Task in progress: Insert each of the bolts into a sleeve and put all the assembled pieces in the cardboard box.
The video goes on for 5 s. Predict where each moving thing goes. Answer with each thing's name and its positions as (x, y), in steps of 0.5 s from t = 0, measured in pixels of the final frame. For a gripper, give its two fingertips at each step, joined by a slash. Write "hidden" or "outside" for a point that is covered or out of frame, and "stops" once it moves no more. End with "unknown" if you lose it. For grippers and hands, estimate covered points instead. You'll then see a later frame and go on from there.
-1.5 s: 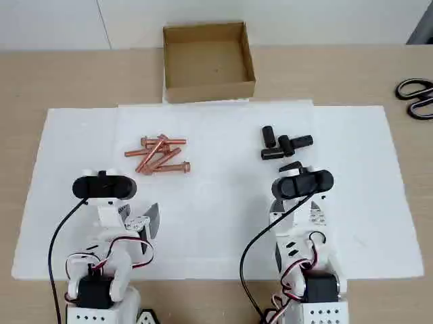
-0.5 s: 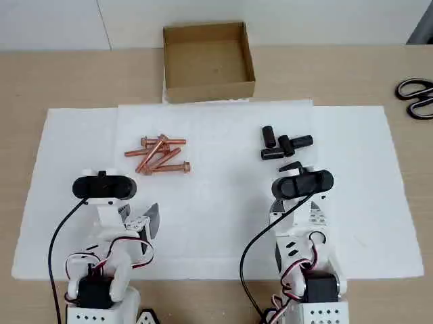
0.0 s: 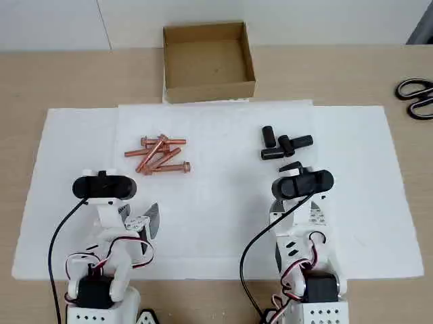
left gripper: (128, 204)/(157, 203) (113, 197)/(142, 194) (98, 189)/(128, 186) (83, 182)/(114, 178) (67, 174)/(102, 164) (74, 173)/(108, 165) (78, 166)/(110, 159) (77, 162)/(109, 155) (78, 159)/(110, 156) (82, 152)/(117, 152) (88, 151)/(123, 152)
right gripper: (281, 190)/(309, 188) (290, 184)/(318, 183) (298, 178)/(327, 178) (323, 175)/(354, 178) (353, 178)/(388, 182) (348, 156)/(382, 161) (325, 143)/(354, 149) (297, 148)/(322, 152) (290, 152)/(314, 155) (292, 145)/(316, 148) (295, 141)/(320, 143)

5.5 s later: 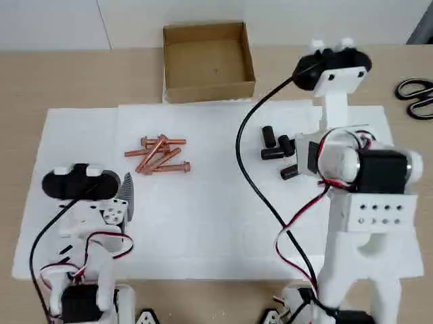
left gripper: (104, 172)/(129, 172) (114, 193)/(140, 193) stops
right gripper: (302, 147)/(332, 145) (313, 144)/(346, 141) (313, 144)/(346, 141) (313, 144)/(346, 141) (313, 144)/(346, 141) (313, 144)/(346, 141) (313, 144)/(346, 141) (313, 144)/(346, 141) (312, 145)/(346, 142) (309, 151)/(341, 149) (298, 165)/(327, 165)

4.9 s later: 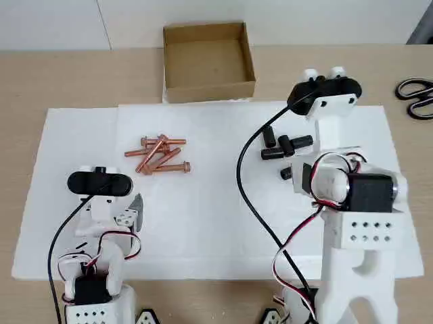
left gripper: (114, 193)/(140, 193) (114, 193)/(140, 193) (114, 195)/(135, 196) (103, 201)/(117, 202) (89, 195)/(103, 194) (84, 178)/(100, 176) (90, 168)/(108, 167) (95, 165)/(114, 164) stops
right gripper: (300, 165)/(329, 163) (291, 169)/(317, 171) (303, 171)/(326, 177) (317, 172)/(339, 180) (316, 165)/(338, 171) (303, 163)/(324, 171) (290, 163)/(309, 173) (286, 164)/(302, 177) (288, 166)/(301, 180) (289, 168)/(301, 178) (288, 168)/(302, 171)

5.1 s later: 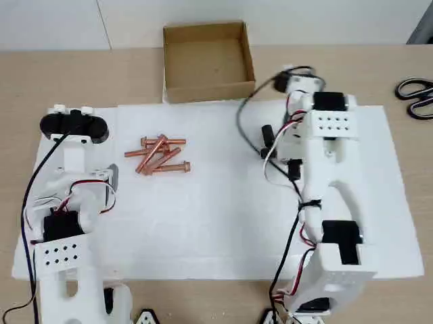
black sleeve: (294, 170) (287, 176) (279, 182) (276, 184) (276, 184) (274, 184) (276, 182) (285, 174) (289, 178) stops
left gripper: (95, 165)/(114, 164) (95, 165)/(114, 164) (95, 165)/(114, 164) (95, 165)/(114, 164) (95, 165)/(114, 164) (95, 165)/(114, 164) (96, 166)/(115, 165) (97, 160)/(117, 160) (128, 154)/(147, 158) (142, 149)/(160, 155) (142, 147)/(160, 151)
right gripper: (288, 168)/(302, 170) (280, 174)/(294, 174) (272, 179)/(287, 178) (269, 182)/(283, 180) (269, 182)/(283, 180) (267, 182)/(281, 180) (269, 180)/(283, 178) (277, 171)/(292, 170) (282, 174)/(296, 173) stops

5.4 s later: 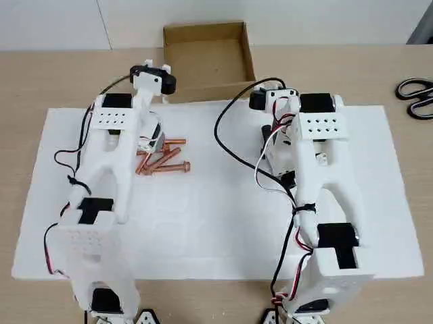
copper bolt: (149, 155) (146, 155) (144, 151) (142, 140) (112, 173) (119, 189) (124, 202) (124, 202) (116, 201) (124, 184) (152, 160)
copper bolt: (163, 142) (164, 136) (166, 127) stops
black sleeve: (290, 180) (290, 180) (290, 180) (290, 180) (290, 180) (290, 182) (290, 184) (290, 183) (297, 177) (302, 173) hidden
left gripper: (143, 144)/(160, 148) (144, 140)/(158, 144) (143, 138)/(154, 141) (141, 126)/(151, 129) (111, 157)/(122, 159) (117, 174)/(128, 177) (123, 188)/(133, 191) (123, 189)/(133, 191) (114, 186)/(125, 189) (121, 170)/(133, 173) (150, 151)/(162, 155)
right gripper: (282, 177)/(297, 176) (282, 177)/(297, 176) (282, 177)/(297, 176) (282, 177)/(297, 176) (282, 177)/(297, 176) (282, 179)/(297, 177) (282, 180)/(297, 179) (282, 179)/(297, 178) (289, 175)/(306, 172) (283, 169)/(301, 163) (265, 167)/(284, 160)

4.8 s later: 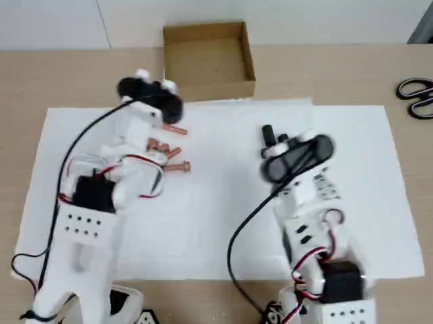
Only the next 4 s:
copper bolt: (145, 161) (163, 159) (191, 150) (201, 153) (204, 154) (205, 155) (206, 156) (208, 161) (209, 166)
black sleeve: hidden (286, 171) (238, 188) (228, 194) (224, 194) (222, 195) stops
left gripper: (143, 148)/(154, 153) (160, 155)/(173, 159) (188, 144)/(204, 146) (197, 147)/(213, 149) (199, 148)/(215, 150) (199, 149)/(215, 151) (200, 150)/(216, 153) (201, 154)/(218, 156) (202, 159)/(219, 162)
right gripper: (267, 163)/(286, 156) (262, 174)/(281, 167) (228, 188)/(246, 180) (218, 195)/(236, 186) (214, 198)/(232, 188) (212, 201)/(230, 190) (211, 205)/(228, 194) stops

